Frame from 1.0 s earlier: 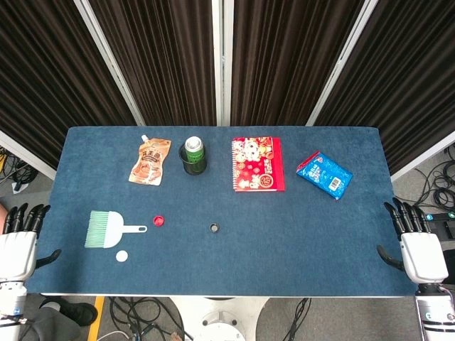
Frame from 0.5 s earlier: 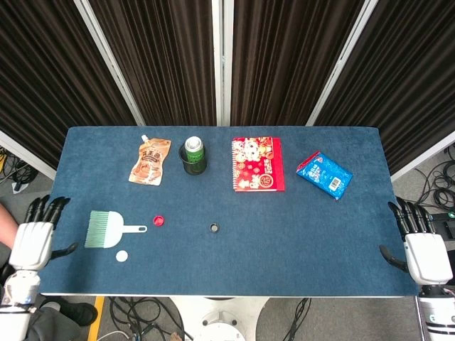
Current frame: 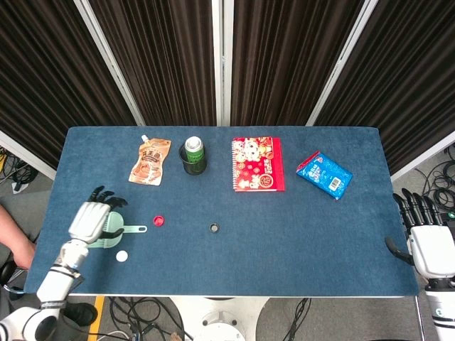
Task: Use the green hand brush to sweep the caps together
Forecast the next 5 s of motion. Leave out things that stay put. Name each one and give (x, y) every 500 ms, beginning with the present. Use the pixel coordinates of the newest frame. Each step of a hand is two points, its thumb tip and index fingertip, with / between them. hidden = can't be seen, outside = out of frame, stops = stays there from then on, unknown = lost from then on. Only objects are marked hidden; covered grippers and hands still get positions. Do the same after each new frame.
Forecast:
green hand brush: (110, 229) (110, 229) (110, 229) (110, 229) (111, 229) (100, 228) (114, 243) (127, 247) (151, 231) (176, 221) (150, 234)
red bottle cap: (159, 221) (159, 221) (159, 221) (159, 221) (159, 221) (159, 221) (159, 221) (159, 221) hidden hidden (168, 218)
left robot hand: (123, 229)/(127, 203) (131, 238)/(134, 217) (127, 236)/(133, 217) (128, 235)/(135, 217) (125, 233)/(134, 216) (112, 225)/(112, 208) (125, 237)/(122, 220) (137, 240)/(135, 224) (163, 222)/(161, 207) (187, 215)/(186, 198) (160, 226)/(158, 210)
right robot hand: (386, 238)/(394, 194) (385, 239)/(392, 195) (387, 241)/(395, 196) (389, 243)/(397, 198) (389, 243)/(397, 198) (387, 240)/(396, 195) (386, 240)/(395, 195) (387, 242)/(397, 197) (390, 242)/(400, 197) (394, 242)/(405, 198) (390, 240)/(399, 195)

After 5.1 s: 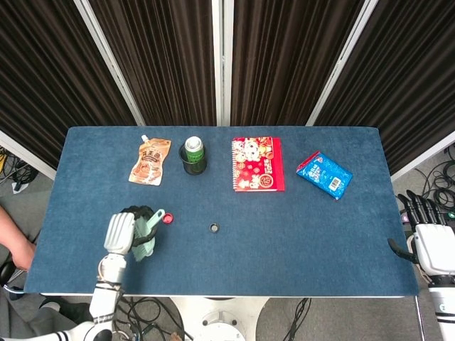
green hand brush: (145, 237) (151, 247) (174, 229) (185, 220) (177, 213) (193, 220) (212, 224) (207, 205) (154, 202) (148, 214) (149, 212)
red bottle cap: (168, 218) (168, 218) hidden hidden hidden hidden hidden (214, 220) stops
white bottle cap: hidden hidden hidden hidden (178, 227) hidden hidden (211, 235) stops
left robot hand: (155, 229)/(152, 212) (163, 239)/(161, 222) (186, 224)/(185, 207) (196, 214)/(196, 198) (188, 206)/(188, 190) (204, 214)/(207, 198) (225, 219)/(227, 202) (217, 200)/(220, 183) (167, 202)/(171, 181) (141, 221)/(147, 186) (73, 217)/(65, 180)
right robot hand: (389, 239)/(398, 195) (391, 240)/(401, 195) (396, 242)/(408, 197) (397, 241)/(409, 197) (396, 241)/(408, 196) (399, 243)/(412, 198) (402, 244)/(416, 199) (404, 244)/(417, 199) (397, 241)/(409, 197) (393, 244)/(404, 199) (382, 243)/(390, 200)

